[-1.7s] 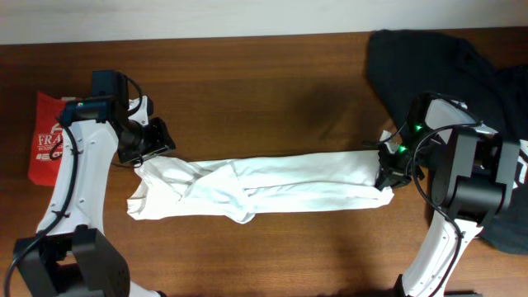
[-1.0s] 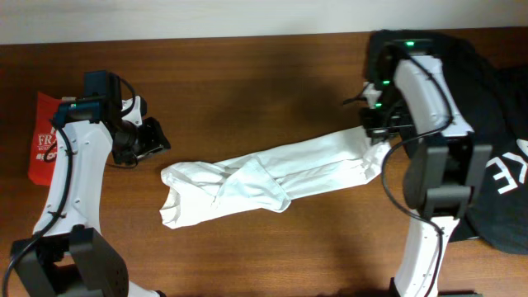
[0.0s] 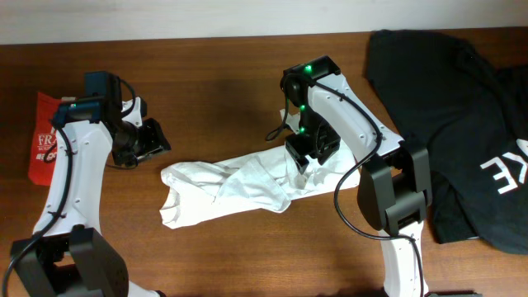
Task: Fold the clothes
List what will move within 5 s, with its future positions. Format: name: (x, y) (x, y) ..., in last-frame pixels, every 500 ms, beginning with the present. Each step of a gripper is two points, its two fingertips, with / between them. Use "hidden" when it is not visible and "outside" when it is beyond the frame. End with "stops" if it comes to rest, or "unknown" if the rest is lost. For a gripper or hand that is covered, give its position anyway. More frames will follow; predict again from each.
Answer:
white shirt: (257, 182) (257, 182) (257, 182) (257, 184) (257, 183) (257, 183) (257, 183) (257, 183) (257, 183) (258, 183) (227, 176)
robot's left gripper: (150, 154)/(168, 146) (149, 154)/(169, 146) (149, 154)/(169, 146) (149, 154)/(169, 146) (149, 154)/(169, 146) (147, 157)/(173, 148) (168, 201)/(194, 197) (169, 201)/(195, 199) (159, 190)/(186, 188) (174, 194)/(188, 193) (159, 180)/(163, 179)
robot's right gripper: (301, 173)/(319, 164) (298, 166)/(316, 158) (308, 177)/(308, 177) (302, 171)/(303, 171) (279, 187)/(291, 182) (290, 154)/(311, 146) (310, 136)/(349, 128) (309, 136)/(349, 128) (309, 136)/(349, 128) (309, 136)/(349, 128) (326, 130)/(366, 124)

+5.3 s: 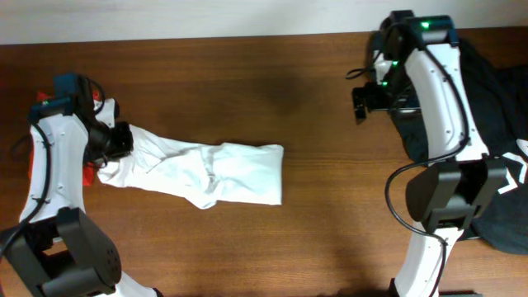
white shirt: (196, 169) (227, 172) (236, 174) (240, 174) (243, 173) (243, 176) (249, 175) (260, 171) (265, 166) (275, 163) (279, 165)
robot's left gripper: (123, 153)/(128, 151) (212, 152)/(217, 153) (246, 159)/(251, 160) (259, 162)/(281, 165) (206, 121)/(227, 119) (204, 161)/(225, 158) (206, 174)/(224, 170) (225, 147)/(241, 143) (225, 147)/(242, 142) (228, 142)/(246, 136) (242, 134)/(264, 133)
robot's right gripper: (358, 122)/(400, 121) (361, 122)/(402, 121) (361, 122)/(402, 121) (360, 121)/(401, 120) (291, 137)/(323, 132) (247, 202)/(271, 193) (281, 125)/(311, 118) (284, 154)/(288, 154) (269, 195)/(272, 194) (281, 188)/(293, 186) (285, 145)/(316, 134)

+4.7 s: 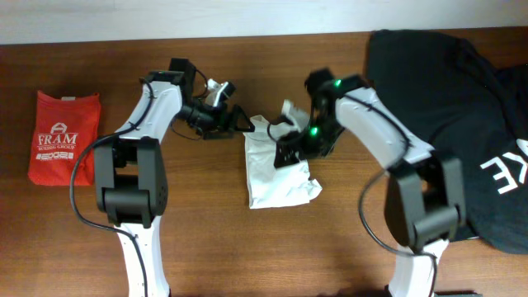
white shirt: (279, 165) (279, 165) (258, 154) (166, 112) (131, 112) (95, 113) (77, 122) (75, 129) (70, 128) stops
robot's left gripper: (233, 134)/(254, 129) (241, 140)/(265, 138) (252, 140)/(252, 140) (120, 86)/(120, 86) (49, 98)/(50, 98) (44, 100)/(44, 100) (34, 107)/(39, 101) (17, 127)/(45, 96) (160, 96)/(196, 91) (159, 152)/(199, 148) (149, 150)/(197, 157)
robot's right gripper: (275, 164)/(300, 156) (292, 145)/(324, 136) (299, 147)/(333, 137) (314, 148)/(350, 136) (314, 148)/(350, 136) (314, 148)/(350, 136) (314, 148)/(350, 136) (314, 147)/(350, 135) (327, 117)/(363, 120) (363, 161)/(401, 169) (380, 165)/(426, 160)

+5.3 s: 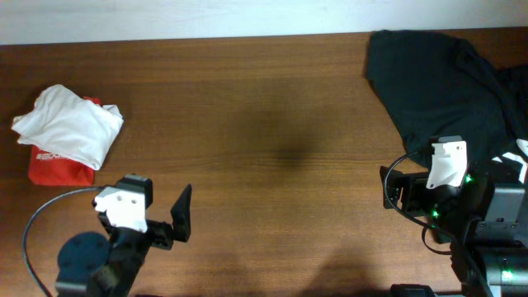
robot's left gripper: (139, 177)/(190, 187) (143, 202)/(191, 210) (145, 221)/(192, 228) (145, 221)/(192, 228) (145, 222)/(192, 228) (145, 222)/(192, 228) (133, 213)/(181, 215) (130, 183)/(176, 184) (134, 188)/(180, 191) stops
robot's right gripper: (381, 169)/(428, 164) (377, 169)/(421, 166) (367, 171)/(414, 158) (372, 175)/(418, 170) (370, 181)/(414, 176) stops

